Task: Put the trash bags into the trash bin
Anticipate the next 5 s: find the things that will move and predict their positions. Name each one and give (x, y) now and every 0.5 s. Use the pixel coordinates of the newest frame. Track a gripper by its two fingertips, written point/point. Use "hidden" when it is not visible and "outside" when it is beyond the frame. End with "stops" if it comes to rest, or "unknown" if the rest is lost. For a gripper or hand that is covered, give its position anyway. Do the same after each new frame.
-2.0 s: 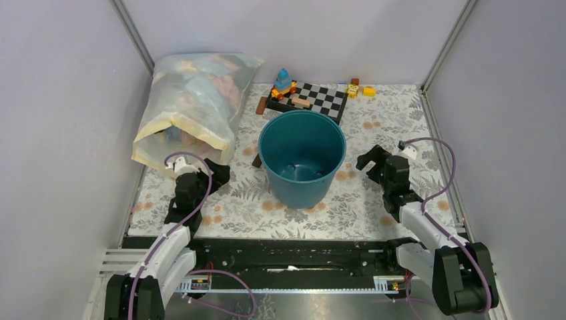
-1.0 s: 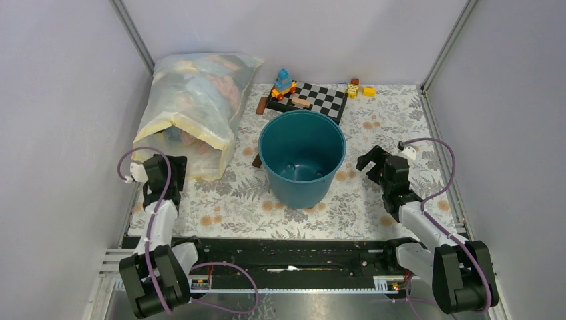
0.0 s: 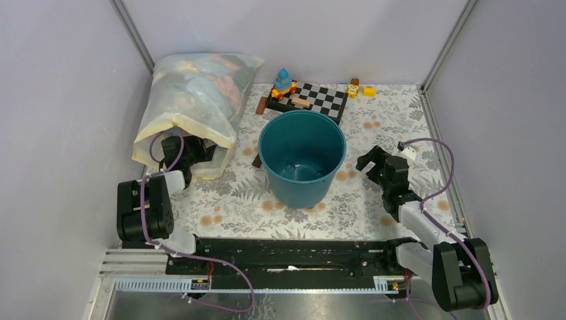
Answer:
teal trash bin: (302, 157) (302, 157) (302, 157) (302, 157) (302, 157) (302, 157) (304, 159) (308, 139) (294, 112) (294, 108) (294, 108)
light blue trash bag: (195, 118) (190, 138) (181, 148) (174, 144) (210, 140) (233, 144) (240, 151) (248, 153) (250, 158) (260, 172) (293, 196)
robot's left gripper: (213, 143)/(209, 132) (193, 131)/(193, 131) (167, 147)/(167, 147) (158, 124)/(158, 124) (191, 118)/(191, 118) (235, 123)/(235, 123) (246, 126)/(246, 126) (242, 128)/(242, 128) (240, 133)/(240, 133) (256, 149)/(256, 149) (291, 174)/(291, 174)
robot's right gripper: (359, 158)/(378, 169) (359, 159)/(378, 170) (359, 159)/(378, 170) (354, 158)/(373, 168) (356, 151)/(375, 160) (352, 123)/(372, 125) (336, 142)/(342, 142) (348, 122)/(349, 123) (324, 94)/(333, 95) (326, 92)/(352, 94) (316, 181)/(333, 177)

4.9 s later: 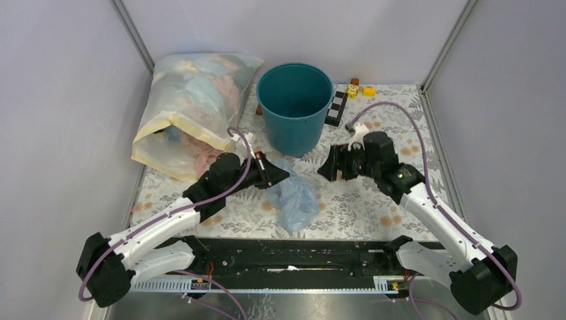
light blue trash bag: (293, 197) (294, 190) (296, 186) (298, 181) (299, 182) (301, 182) (302, 175) (295, 176) (296, 179) (300, 187) (301, 188)
robot's left gripper: (289, 173)/(289, 173) (296, 172)/(296, 172) (292, 171)/(298, 170) (258, 175)/(273, 175) (260, 192)/(277, 191) (271, 186)/(284, 185) (260, 172)/(260, 172) (252, 164)/(252, 164) (262, 169)/(262, 169) (270, 173)/(270, 173) (257, 173)/(276, 176)
robot's right gripper: (318, 170)/(335, 166) (304, 194)/(317, 186) (308, 194)/(308, 194) (313, 186)/(313, 186) (315, 189)/(315, 189) (316, 189)/(316, 189) (349, 177)/(349, 177) (346, 174)/(369, 177) (313, 186)/(331, 178) (286, 192)/(295, 181) (289, 179)/(289, 179)

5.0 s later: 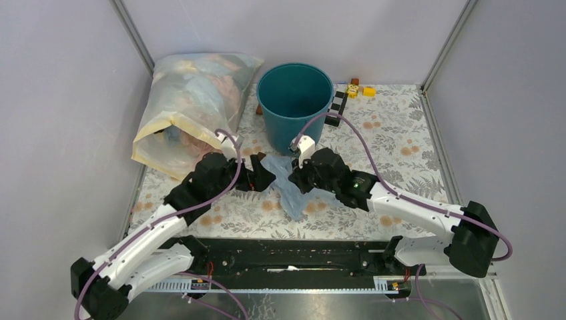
light blue trash bag: (302, 188) (302, 190) (302, 191) (304, 188) (308, 167) (308, 158) (305, 158) (299, 159) (311, 152) (320, 155) (318, 160)
robot's left gripper: (255, 173)/(275, 176) (260, 179)/(275, 182) (261, 174)/(272, 175) (260, 163)/(260, 163) (261, 170)/(261, 170) (264, 169)/(264, 169) (265, 170)/(265, 170) (265, 170)/(265, 170) (254, 169)/(254, 169) (250, 175)/(250, 175) (236, 162)/(236, 162)
robot's right gripper: (289, 177)/(289, 177) (290, 173)/(290, 173) (289, 176)/(289, 176) (310, 167)/(310, 167) (325, 154)/(342, 148) (313, 182)/(336, 171) (319, 169)/(346, 161) (330, 161)/(332, 160) (354, 135)/(354, 135) (386, 131)/(386, 131) (398, 147)/(398, 147)

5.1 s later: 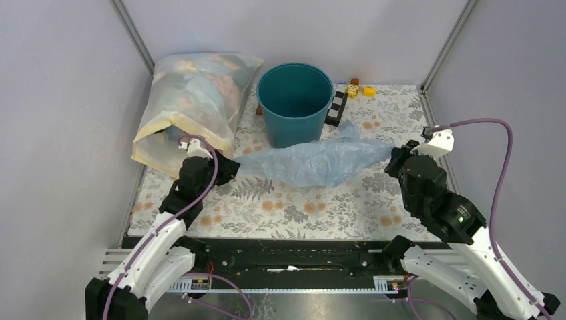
light blue trash bag: (317, 162) (308, 162) (311, 162) (315, 161) (309, 163) (302, 166) (295, 164) (288, 164) (287, 162) (285, 162) (282, 158)
robot's left gripper: (233, 166)/(239, 163) (251, 167)/(268, 166) (282, 178)/(296, 186) (282, 170)/(292, 174) (278, 149)/(278, 149) (289, 149)/(289, 149) (274, 144)/(274, 144) (268, 144)/(268, 144) (267, 145)/(267, 145) (266, 146)/(266, 146) (240, 125)/(240, 125)
robot's right gripper: (394, 148)/(394, 148) (335, 145)/(335, 145) (330, 141)/(330, 141) (330, 142)/(330, 142) (348, 144)/(348, 144) (332, 158)/(356, 154) (327, 180)/(350, 172) (323, 190)/(343, 188) (322, 182)/(335, 182) (319, 177)/(325, 178) (342, 171)/(342, 171)

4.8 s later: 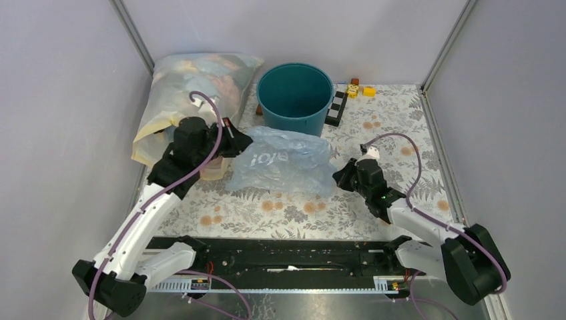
light blue trash bag: (284, 161) (279, 151) (293, 165) (293, 170) (292, 173) (300, 173) (304, 140) (304, 117) (296, 116) (295, 117) (298, 113)
robot's left gripper: (252, 138)/(252, 138) (228, 115)/(228, 115) (252, 132)/(252, 132) (258, 133)/(258, 133) (258, 134)/(258, 134) (258, 132)/(258, 132) (273, 93)/(273, 93) (273, 65)/(273, 65) (273, 78)/(281, 74) (258, 72)/(273, 65) (245, 120)/(258, 111)
robot's right gripper: (334, 174)/(334, 174) (352, 171)/(352, 171) (332, 169)/(351, 165) (313, 180)/(327, 168) (308, 180)/(308, 180) (311, 149)/(311, 149) (289, 93)/(289, 93) (296, 53)/(296, 53) (289, 84)/(289, 84) (288, 91)/(293, 91) (283, 68)/(308, 64)

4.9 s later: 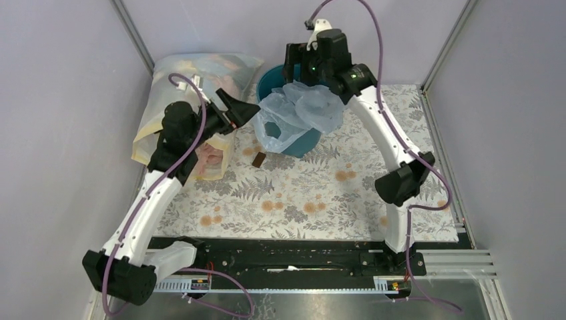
light blue trash bag: (298, 113) (297, 108) (295, 106) (293, 104) (292, 103) (289, 101) (290, 92) (294, 83) (301, 83) (296, 86) (298, 87)
robot's left gripper: (245, 114)/(259, 106) (252, 139)/(262, 130) (265, 141)/(272, 135) (270, 142)/(275, 136) (273, 135)/(275, 133) (259, 127)/(259, 127) (239, 107)/(239, 107) (233, 76)/(233, 76) (242, 84)/(242, 84) (242, 94)/(242, 94) (242, 99)/(242, 99)
robot's right gripper: (281, 73)/(306, 70) (308, 78)/(335, 64) (309, 107)/(327, 81) (308, 107)/(323, 80) (310, 93)/(315, 83) (326, 62)/(326, 62) (358, 34)/(358, 34) (372, 74)/(374, 74) (356, 94)/(389, 82) (345, 68)/(376, 58) (366, 63)/(380, 60)

